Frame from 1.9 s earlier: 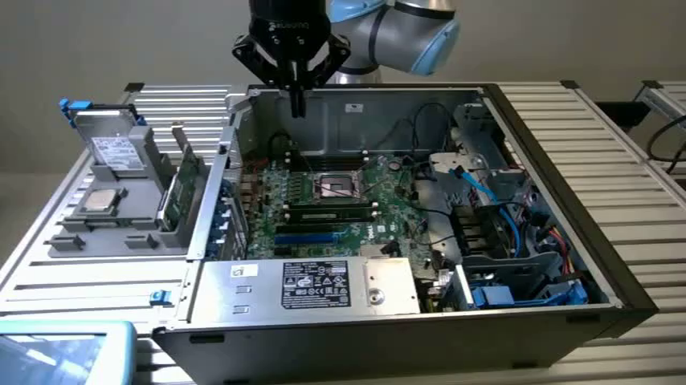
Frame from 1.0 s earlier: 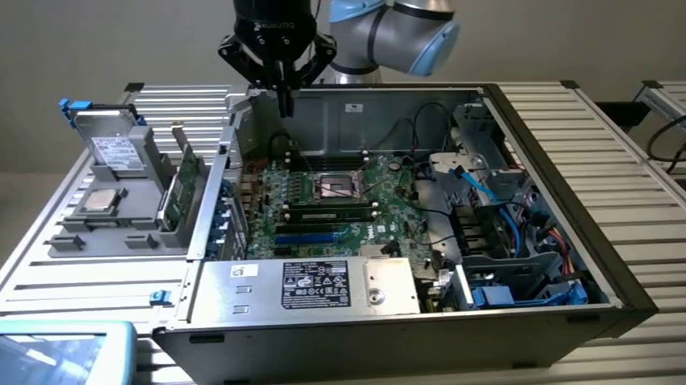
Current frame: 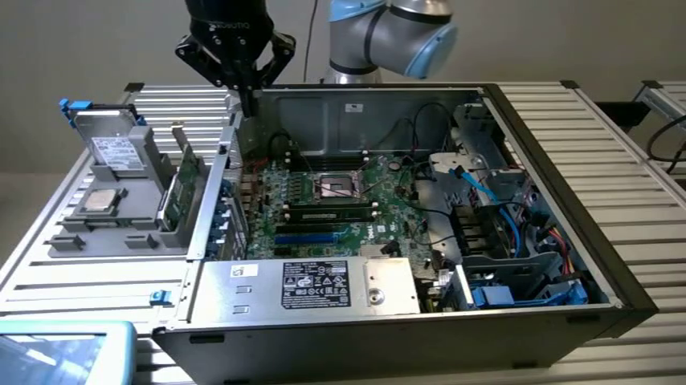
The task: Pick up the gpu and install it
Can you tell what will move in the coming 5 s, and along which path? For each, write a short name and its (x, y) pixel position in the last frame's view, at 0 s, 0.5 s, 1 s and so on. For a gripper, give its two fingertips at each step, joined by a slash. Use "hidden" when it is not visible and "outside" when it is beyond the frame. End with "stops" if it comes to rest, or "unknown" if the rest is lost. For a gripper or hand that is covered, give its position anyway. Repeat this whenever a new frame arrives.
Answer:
gripper: (253, 111)/(251, 111) (235, 111)/(233, 111) (216, 111)/(215, 111) (198, 112)/(197, 112) (181, 115)/(179, 115) (165, 117)/(164, 117) (153, 121)/(152, 121) (145, 125)/(144, 125) (146, 130)/(145, 130) stops

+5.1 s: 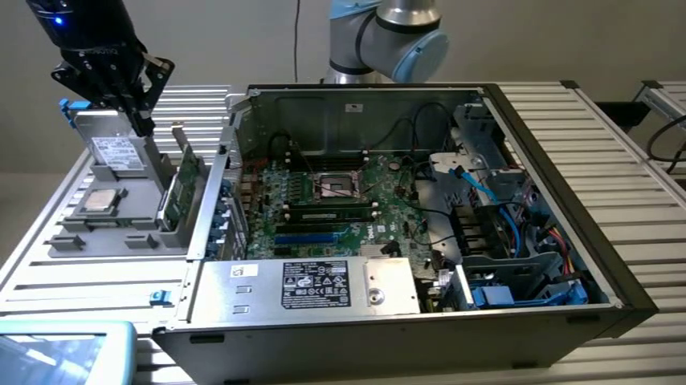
gripper: (146, 131)/(145, 131) (146, 131)/(145, 131) (152, 131)/(140, 131) (159, 131)/(131, 131) (157, 136)/(126, 136) (159, 138)/(129, 139) (156, 138)/(127, 139) (158, 143)/(129, 143) (160, 148)/(131, 149) (162, 153)/(134, 154) (164, 158)/(136, 158)

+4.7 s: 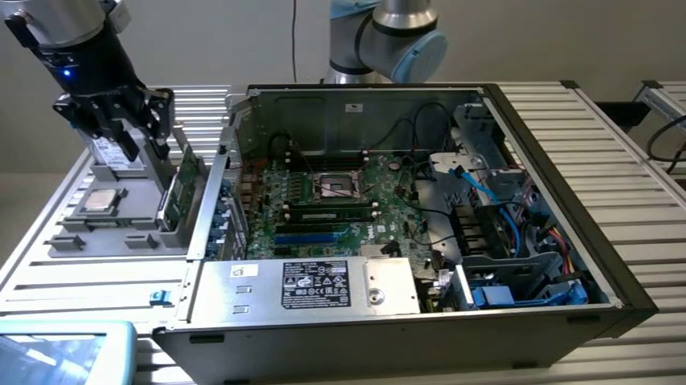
gripper: (163, 155)/(135, 156) (165, 160)/(137, 160) (167, 165)/(140, 165) (169, 169)/(142, 169) (171, 173)/(145, 173) (174, 177)/(148, 178) (176, 181)/(150, 182) (179, 184)/(154, 185) (182, 184)/(156, 185) (183, 186)/(157, 187) (185, 189)/(160, 190)

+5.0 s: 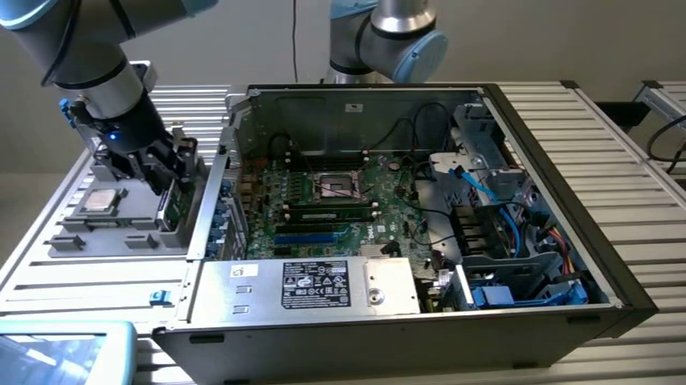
green graphics card: (179, 188) (179, 188) (179, 188) (179, 188) (179, 188) (178, 189) (177, 187) (173, 182) (170, 176) (165, 168) (160, 158)
gripper: (185, 189)/(160, 190) (187, 191)/(162, 192) (188, 192)/(163, 193) (188, 193)/(164, 194) (189, 194)/(164, 195) (184, 195)/(170, 196) (183, 195)/(171, 196) (181, 192)/(170, 193) (177, 182)/(165, 183) (172, 172)/(160, 172) (167, 161)/(155, 161)

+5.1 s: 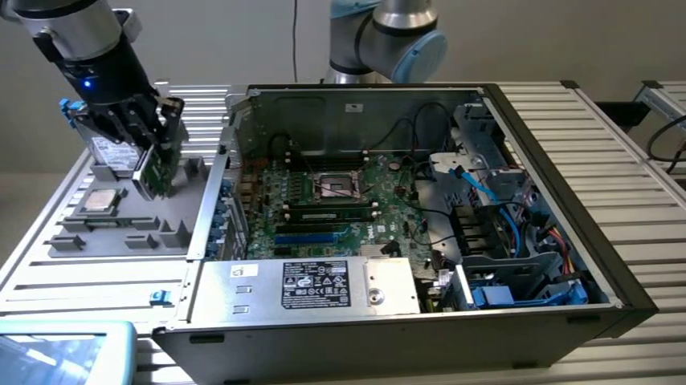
green graphics card: (159, 156) (153, 145) (149, 134) (146, 123) (150, 111) (158, 99) (175, 97) (193, 95) (211, 93) (230, 93) (249, 95)
gripper: (166, 158)/(153, 159) (162, 147)/(148, 147) (159, 135)/(145, 135) (156, 122)/(142, 122) (158, 107)/(143, 108) (168, 93)/(153, 93) (185, 87)/(169, 87) (202, 86)/(186, 86) (221, 85)/(205, 85) (240, 85)/(224, 85) (259, 87)/(243, 87)

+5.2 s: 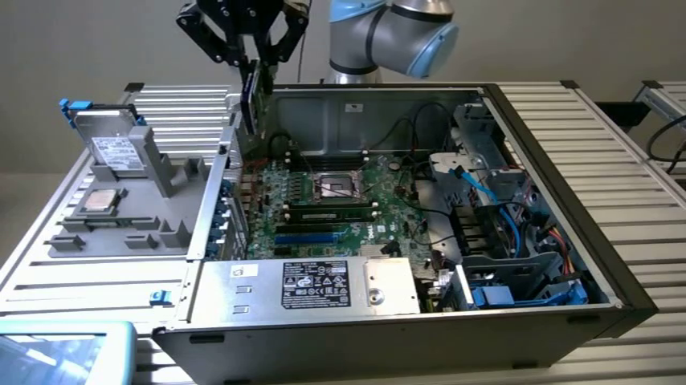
green graphics card: (256, 96) (275, 101) (293, 106) (308, 111) (324, 116) (340, 121) (348, 124) (351, 126) (355, 128) stops
gripper: (266, 88)/(251, 88) (284, 91)/(269, 91) (302, 94)/(287, 94) (320, 101)/(305, 101) (338, 108)/(323, 108) (347, 114)/(332, 114) (359, 119)/(344, 119) stops

